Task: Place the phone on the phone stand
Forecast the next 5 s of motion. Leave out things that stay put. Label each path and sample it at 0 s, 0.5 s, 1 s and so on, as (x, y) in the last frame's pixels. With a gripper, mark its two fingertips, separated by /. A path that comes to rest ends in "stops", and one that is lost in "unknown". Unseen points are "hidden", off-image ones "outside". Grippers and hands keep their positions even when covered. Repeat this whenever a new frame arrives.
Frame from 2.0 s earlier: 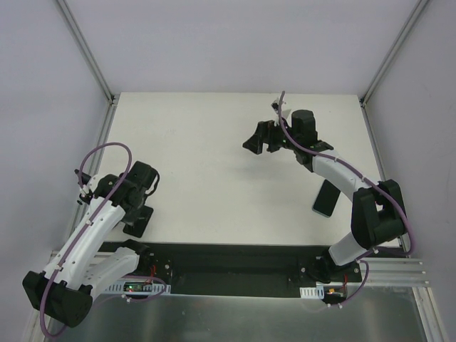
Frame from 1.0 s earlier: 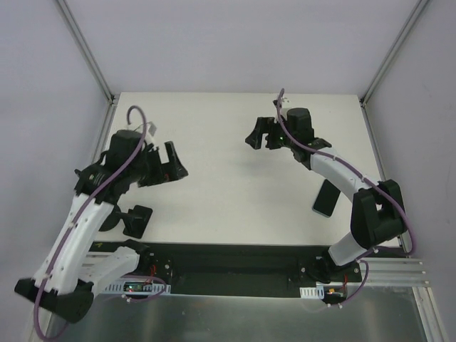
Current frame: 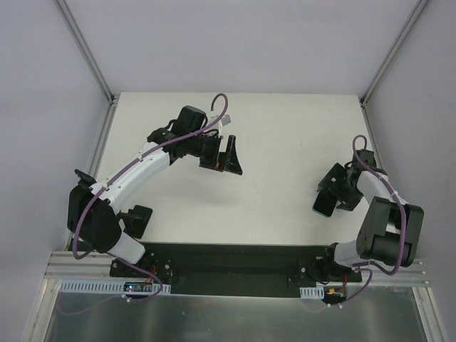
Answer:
black phone with light blue edge: (326, 198) (326, 198) (326, 198) (317, 194) (290, 186) (264, 178) (243, 175) (241, 173) (217, 174) (188, 176) (163, 190)
robot's left gripper: (225, 169)/(242, 172) (225, 167)/(242, 170) (226, 167)/(242, 170) (225, 167)/(242, 170) (230, 173)/(245, 175) (233, 182)/(247, 185) (238, 181)/(242, 182) (236, 179)/(238, 179) (219, 172)/(221, 172) (183, 186)/(185, 185) (166, 193)/(168, 192)
robot's right gripper: (319, 190)/(338, 206) (318, 194)/(339, 207) (314, 196)/(334, 205) (313, 196)/(330, 203) (290, 183)/(301, 196) (252, 168)/(257, 183) (237, 168)/(240, 185) (240, 164)/(245, 184) (287, 175)/(303, 186) (287, 186)/(309, 194) (269, 180)/(290, 187)

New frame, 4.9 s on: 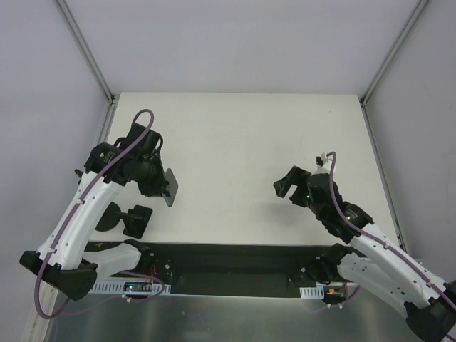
black phone with light blue edge: (168, 187) (143, 199) (149, 200) (158, 201) (163, 202) (163, 198) (138, 195) (119, 206) hidden hidden hidden
robot's left gripper: (169, 194)/(171, 193) (146, 200)/(148, 199) (151, 203)/(152, 201) (166, 205)/(167, 203) (169, 204)/(170, 202) (161, 210)/(171, 186) (104, 205)/(120, 180) (95, 208)/(117, 187) (98, 205)/(120, 185) (101, 205)/(123, 185) (102, 204)/(124, 184)
robot's right gripper: (275, 184)/(296, 191) (251, 175)/(271, 182) (211, 200)/(228, 189) (175, 210)/(184, 190) (167, 206)/(170, 197) (167, 200)/(167, 199) (139, 193)/(140, 192) (130, 210)/(130, 209) (125, 209)/(125, 208) stops

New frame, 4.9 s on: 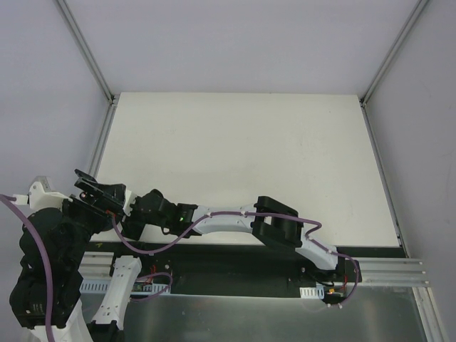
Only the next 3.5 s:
robot's left gripper: (102, 204)/(124, 184) (105, 203)/(127, 183) (105, 203)/(128, 183) (106, 202)/(128, 183) (106, 202)/(128, 183) (113, 199)/(135, 180) (138, 179)/(158, 163) unknown
robot's right gripper: (122, 210)/(122, 209) (123, 212)/(123, 211) (122, 217)/(123, 211) (118, 222)/(123, 206) (116, 229)/(123, 203) (157, 208)/(169, 183) (249, 138)/(274, 137) unknown

